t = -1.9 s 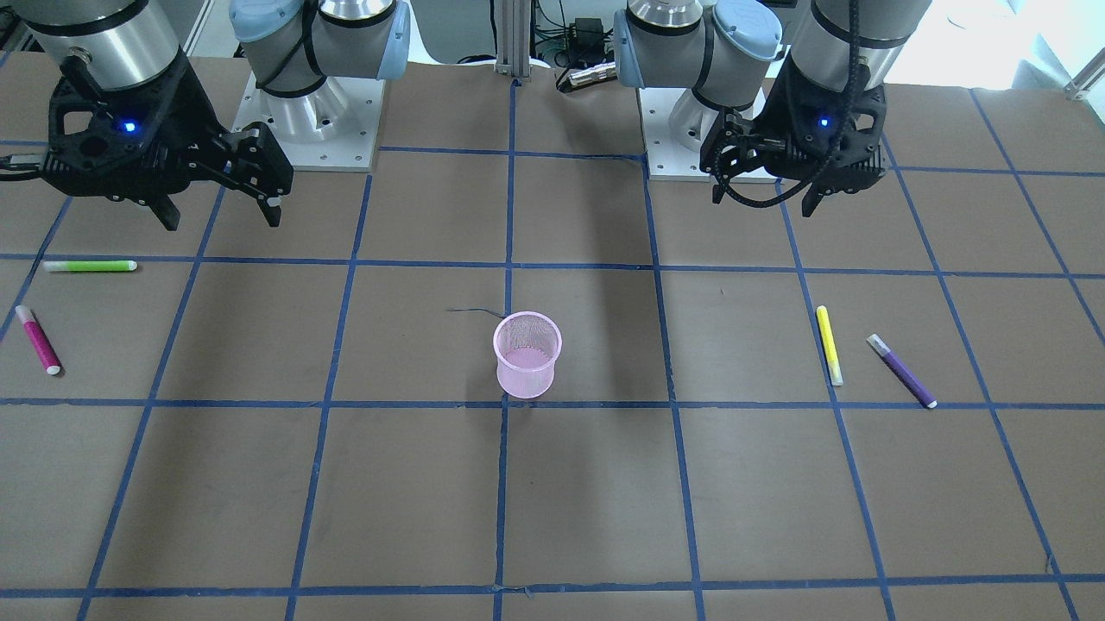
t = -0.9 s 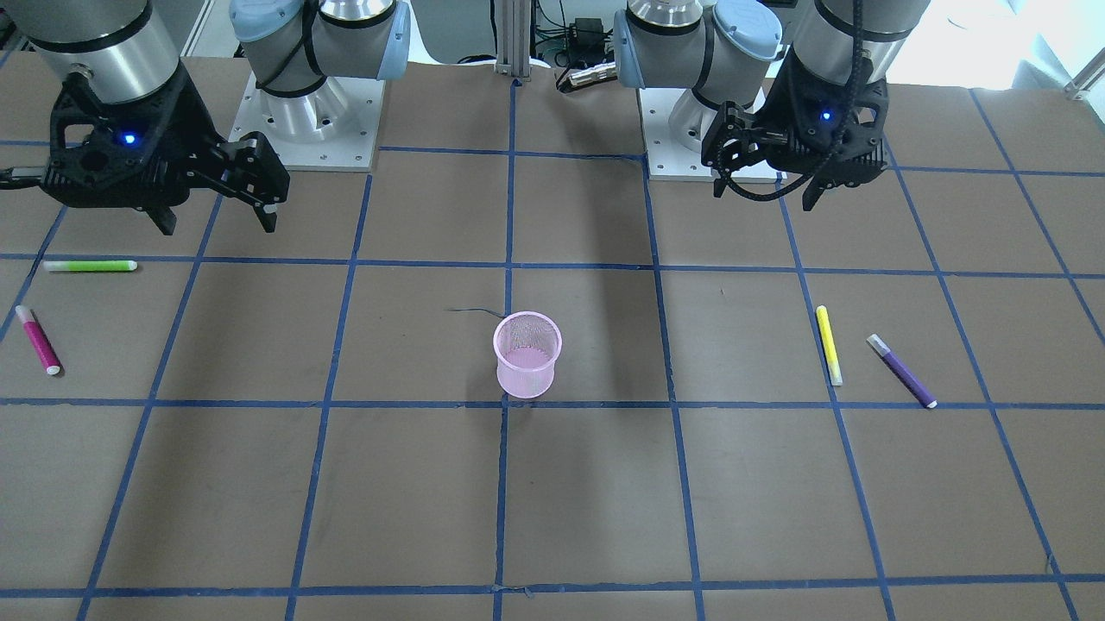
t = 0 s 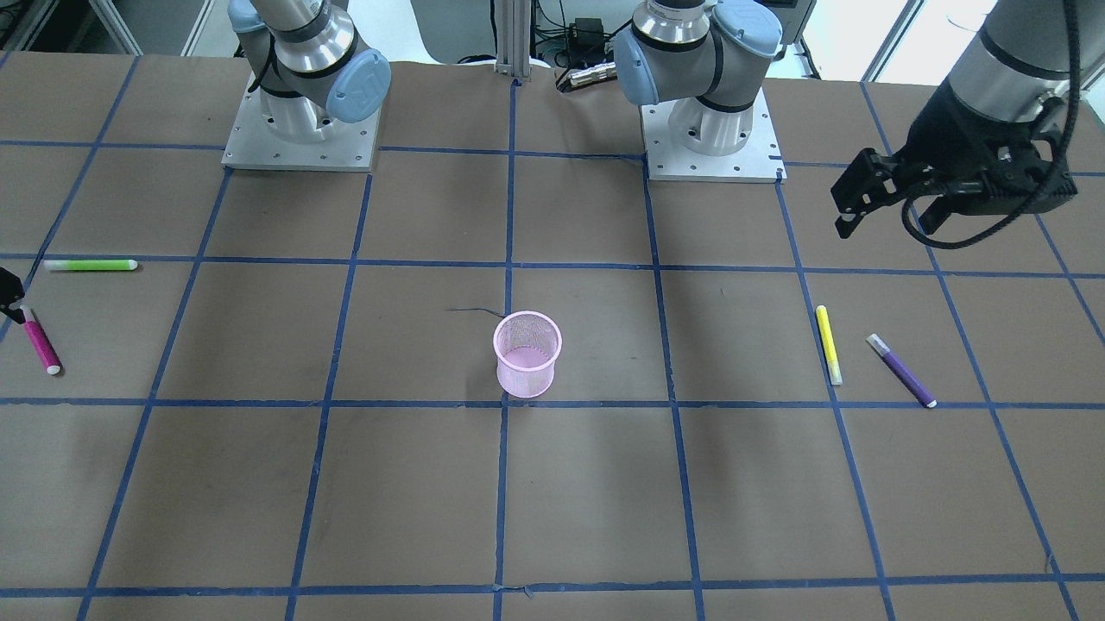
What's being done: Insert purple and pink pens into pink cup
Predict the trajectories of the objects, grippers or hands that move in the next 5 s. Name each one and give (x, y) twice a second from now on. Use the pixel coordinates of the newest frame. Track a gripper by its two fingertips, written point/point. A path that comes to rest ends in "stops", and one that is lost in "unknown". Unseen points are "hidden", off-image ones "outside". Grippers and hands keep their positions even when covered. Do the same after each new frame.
pink pen: (38, 340) (38, 340) (38, 340) (32, 342) (45, 350) (175, 365) (307, 377) (461, 335) (543, 322) (538, 339) (534, 346)
purple pen: (901, 371) (901, 371) (901, 371) (901, 371) (901, 371) (901, 371) (902, 371) (919, 374) (934, 378) (930, 383) (900, 389)
robot's left gripper: (918, 232)/(841, 235) (997, 279)/(934, 296) (1020, 320)/(970, 344) (984, 361)/(942, 387) (958, 377)/(922, 403) (939, 384)/(913, 402) (929, 391)/(913, 402) (935, 397)/(927, 402) (970, 405)/(962, 410) (961, 411)/(952, 417) (938, 418)/(928, 423)
robot's right gripper: (12, 321)/outside (41, 356)/outside (67, 350)/(13, 380) (52, 360)/(32, 372) (20, 371)/(7, 378) (156, 406)/(141, 414) (455, 367)/(441, 375) (562, 328)/(549, 335) (558, 328)/(544, 333) (553, 354)/(539, 359) (562, 348)/(525, 361)

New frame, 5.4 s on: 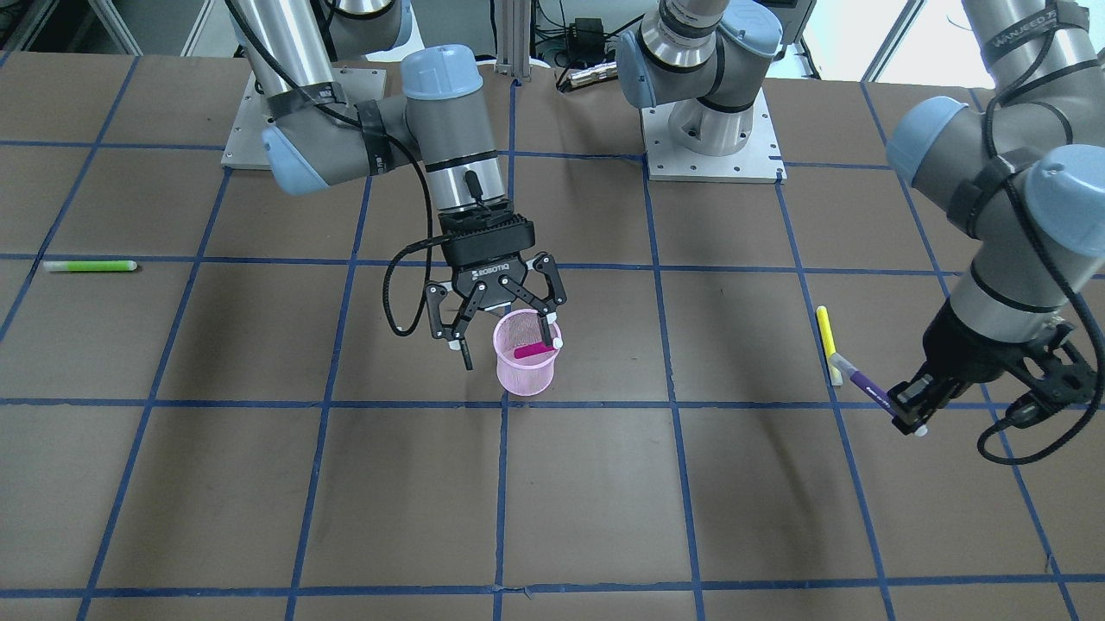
purple pen: (877, 393) (750, 381) (623, 369) (583, 365) (560, 362) (544, 360) (532, 358) (520, 357) stops
robot's left gripper: (910, 422)/(900, 428) (782, 434)/(770, 440) (626, 398)/(612, 402) (558, 373)/(544, 376) (559, 377)/(546, 380) (548, 379)/(535, 382) (540, 370)/(526, 373) (546, 351)/(493, 359) (594, 339)/(518, 346) (720, 321)/(642, 323) (817, 267)/(740, 266)
robot's right gripper: (547, 347)/(474, 368) (433, 351)/(349, 371) (302, 298)/(209, 322) (252, 241)/(151, 260) (272, 238)/(175, 242) (277, 254)/(184, 248) (277, 256)/(185, 250) (278, 257)/(185, 251) (277, 257)/(185, 250) (274, 257)/(180, 250) (271, 254)/(176, 246)

